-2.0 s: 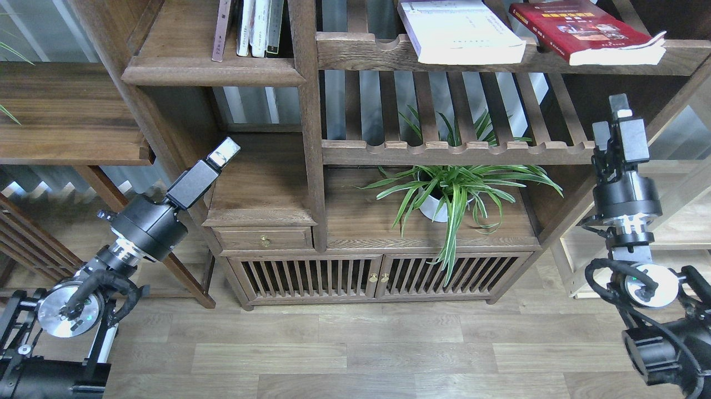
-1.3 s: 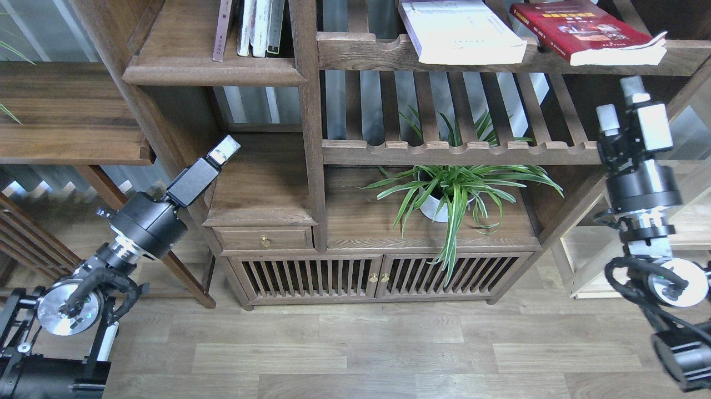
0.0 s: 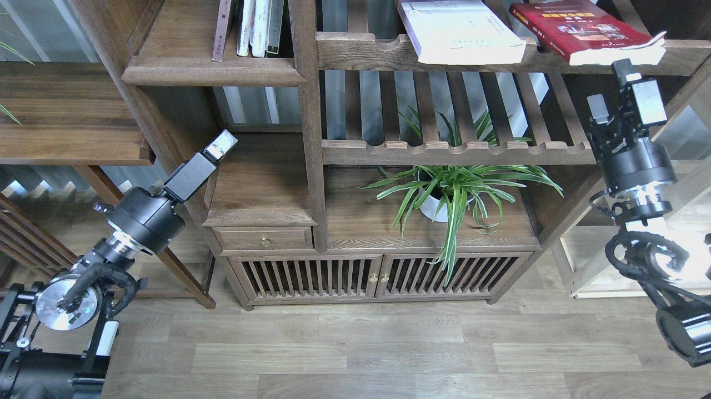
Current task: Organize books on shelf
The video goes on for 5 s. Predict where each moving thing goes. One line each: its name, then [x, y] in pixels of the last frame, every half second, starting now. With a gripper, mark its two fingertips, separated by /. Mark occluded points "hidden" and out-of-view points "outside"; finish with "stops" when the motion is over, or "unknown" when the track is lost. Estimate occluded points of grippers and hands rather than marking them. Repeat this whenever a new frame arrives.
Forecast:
red book: [585, 29] [585, 29] [585, 29] [585, 29] [585, 29] [585, 29] [585, 29] [586, 25] [587, 28] [607, 31] [618, 52]
robot's left gripper: [210, 119]/[256, 165] [210, 119]/[256, 165] [204, 118]/[251, 164] [204, 119]/[251, 164] [202, 118]/[250, 164] [198, 119]/[246, 164] [197, 119]/[245, 164] [196, 121]/[244, 165] [196, 123]/[244, 168] [196, 128]/[243, 172] [196, 131]/[243, 175]
robot's right gripper: [632, 78]/[570, 91] [623, 65]/[562, 78] [629, 68]/[568, 78] [629, 61]/[568, 72] [635, 52]/[573, 63] [637, 47]/[575, 58] [625, 50]/[582, 58] [614, 32]/[594, 36] [621, 39]/[601, 44] [646, 48]/[643, 48] [648, 60]/[645, 60]

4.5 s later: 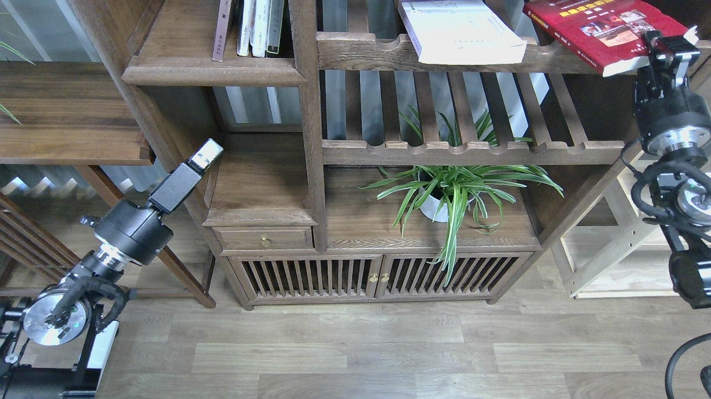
red book: [607, 30] [618, 51] [629, 72] [597, 112] [545, 152] [493, 192] [442, 197] [387, 218] [338, 235] [317, 252] [314, 254]
robot's left gripper: [196, 128]/[243, 172] [196, 131]/[243, 175] [200, 135]/[246, 179] [207, 167]/[250, 209] [237, 207]/[277, 249] [229, 203]/[275, 235] [250, 219]/[292, 252] [263, 236]/[303, 267] [271, 245]/[310, 275] [274, 243]/[309, 271] [283, 243]/[312, 266]
robot's right gripper: [647, 48]/[642, 48] [647, 58]/[644, 59] [654, 118]/[651, 118] [647, 162]/[644, 162] [593, 207]/[591, 207] [525, 210]/[523, 210] [470, 214]/[468, 214] [420, 226]/[418, 226] [374, 242]/[372, 243] [357, 257]/[355, 258] [356, 257]/[353, 259]

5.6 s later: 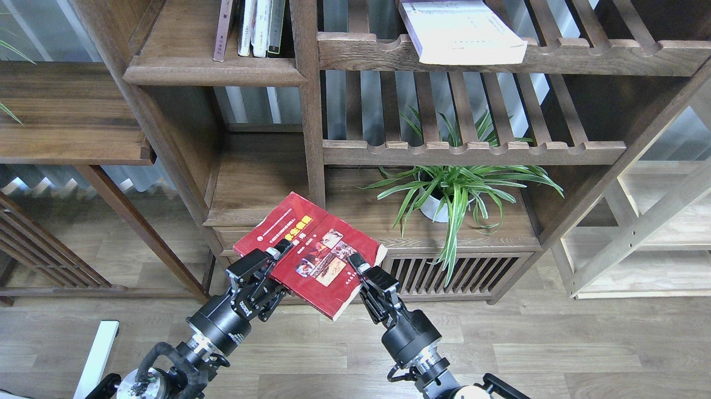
red book: [309, 255] [305, 257] [302, 259] [292, 256] [284, 240] [233, 204] [179, 148] [126, 90] [91, 35] [74, 15] [94, 4]
robot's left gripper: [291, 245]/[311, 259] [302, 254]/[307, 257] [303, 256]/[303, 256] [293, 253]/[293, 253] [286, 238]/[286, 238] [241, 207]/[241, 207] [191, 174]/[192, 174] [134, 97]/[135, 97] [93, 22]/[94, 24] outside outside
robot's right gripper: [352, 260]/[350, 262] [350, 263]/[347, 265] [355, 260]/[340, 269] [392, 244]/[350, 267] [419, 234]/[376, 251] [421, 226]/[378, 243] [423, 222]/[381, 239] [434, 221]/[392, 235] stops

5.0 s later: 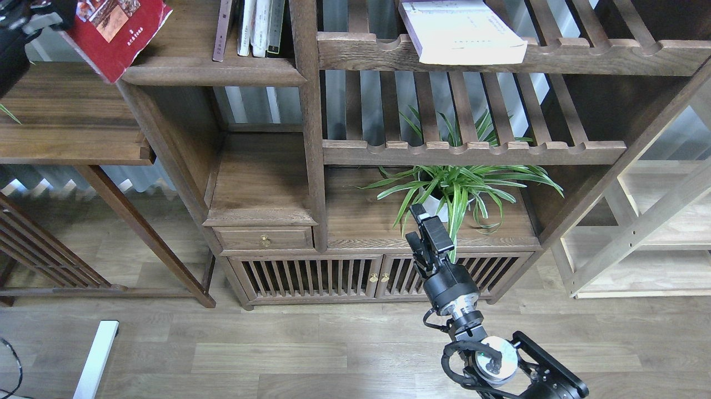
red book: [93, 4] [121, 3] [157, 0] [181, 0] [194, 2] [196, 6] [198, 11] [204, 13] stops
thin mauve book: [223, 21] [223, 21] [223, 21] [223, 21] [224, 21] [226, 21] [228, 21] [236, 21] stops
robot's right gripper: [432, 216]/[390, 231] [434, 215]/[391, 229] [438, 214]/[394, 228] [444, 215]/[400, 227] [445, 217]/[401, 228] [447, 220]/[403, 231] [449, 232]/[405, 242] [452, 239]/[408, 248] stops

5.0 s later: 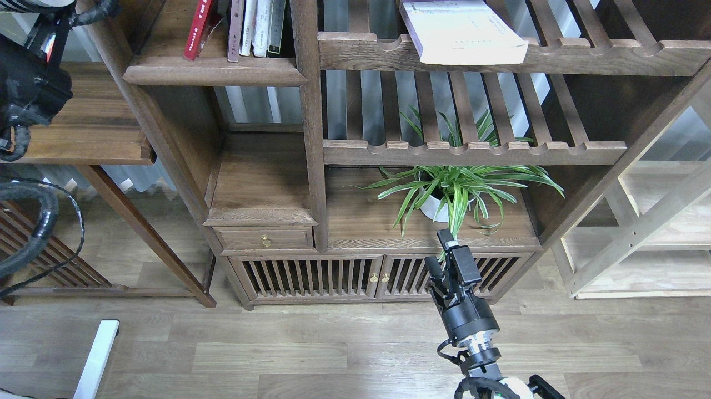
white book: [461, 29] [461, 29] [461, 29] [461, 29] [461, 29] [461, 29] [461, 29] [461, 29] [461, 29] [469, 22] [495, 13]
robot's left gripper: outside outside outside [186, 18]/[226, 64] [207, 73]/[246, 107] [204, 101]/[241, 132] [206, 102]/[243, 133] [206, 100]/[244, 132] [206, 99]/[244, 131] [201, 97]/[240, 130] [199, 97]/[239, 130]
robot's right gripper: [455, 243]/[411, 251] [451, 228]/[406, 237] [439, 214]/[394, 225] [435, 195]/[388, 207] [433, 166]/[385, 179] [412, 100]/[360, 119] [461, 61]/[405, 73] [470, 47]/[414, 57] [474, 44]/[420, 54] [459, 22]/[456, 22] [492, 22]/[491, 23]

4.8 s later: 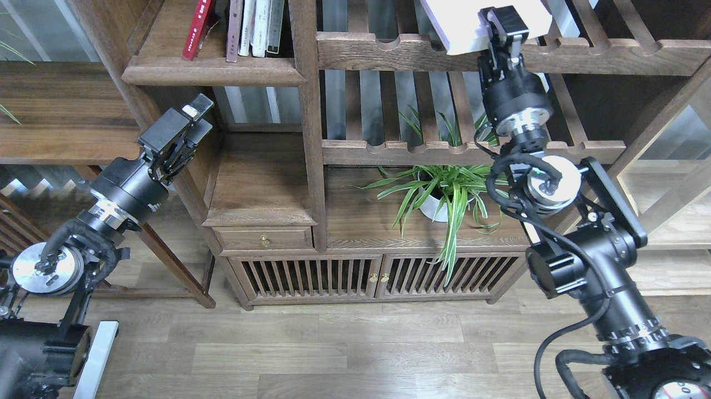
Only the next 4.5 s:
white book: [482, 10] [525, 19] [639, 50] [581, 180] [487, 200] [393, 220] [338, 233] [320, 239] stops
robot's left gripper: [197, 97]/[237, 129] [196, 97]/[236, 129] [203, 106]/[241, 137] [216, 123]/[253, 153] [250, 179]/[285, 206] [260, 217]/[294, 240] [273, 221]/[307, 243] [289, 226]/[326, 256] [304, 222]/[327, 241] [304, 225]/[320, 238]
robot's right gripper: [483, 22]/[482, 23] [527, 32]/[526, 32] [636, 79]/[634, 79] [576, 208]/[574, 208] [493, 237]/[491, 237] [399, 243]/[397, 244] [344, 252]/[342, 253] [333, 257]/[331, 258] [326, 264]/[324, 265] [326, 263]/[324, 265]

